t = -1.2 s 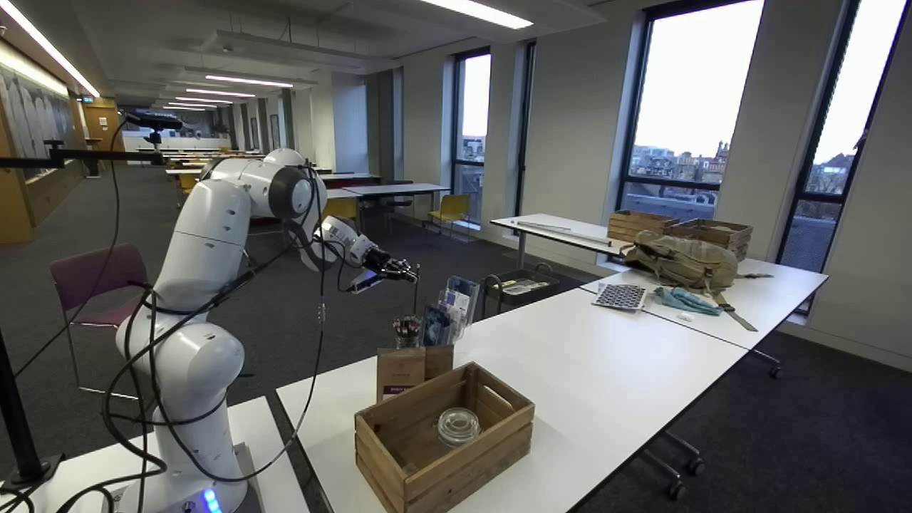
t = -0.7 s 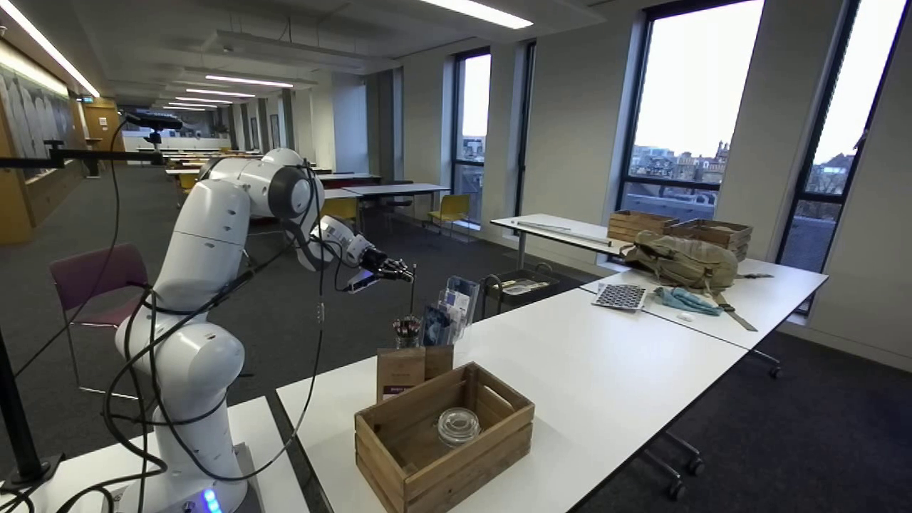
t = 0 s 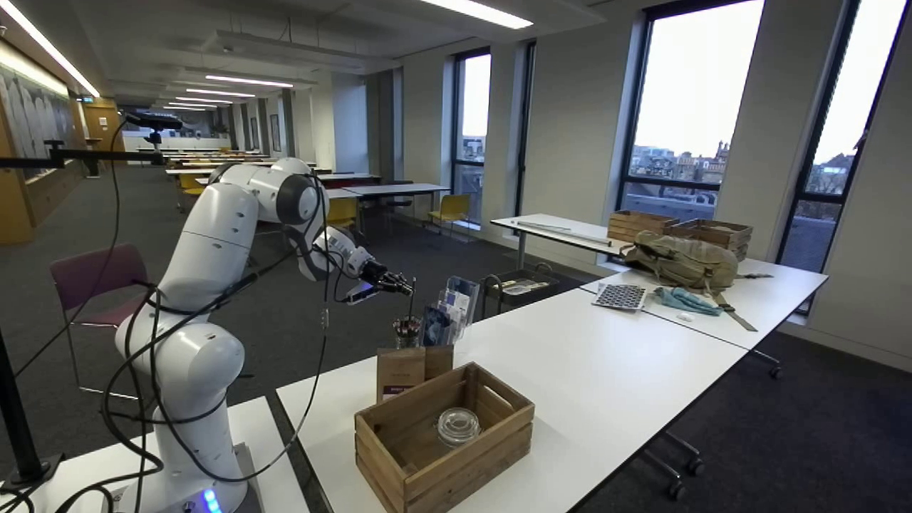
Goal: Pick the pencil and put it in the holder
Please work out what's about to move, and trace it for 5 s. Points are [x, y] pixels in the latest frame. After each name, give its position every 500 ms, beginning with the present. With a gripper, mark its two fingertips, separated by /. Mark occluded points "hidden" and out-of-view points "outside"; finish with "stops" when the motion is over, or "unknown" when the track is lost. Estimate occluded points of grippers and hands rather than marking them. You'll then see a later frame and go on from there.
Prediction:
dark pencil: [410, 305] [419, 314] [428, 322] [435, 329] stops
clear pencil holder: [408, 341] [416, 342] [424, 343] stops
gripper: [413, 293]/[414, 292] [418, 311]/[419, 310] [440, 321]/[441, 320] [449, 322]/[450, 322] [446, 325]/[453, 320] [444, 325]/[455, 317] [420, 314]/[434, 303] [385, 279]/[400, 268] [347, 256]/[361, 243] [358, 273]/[370, 257] [343, 323]/[360, 310]

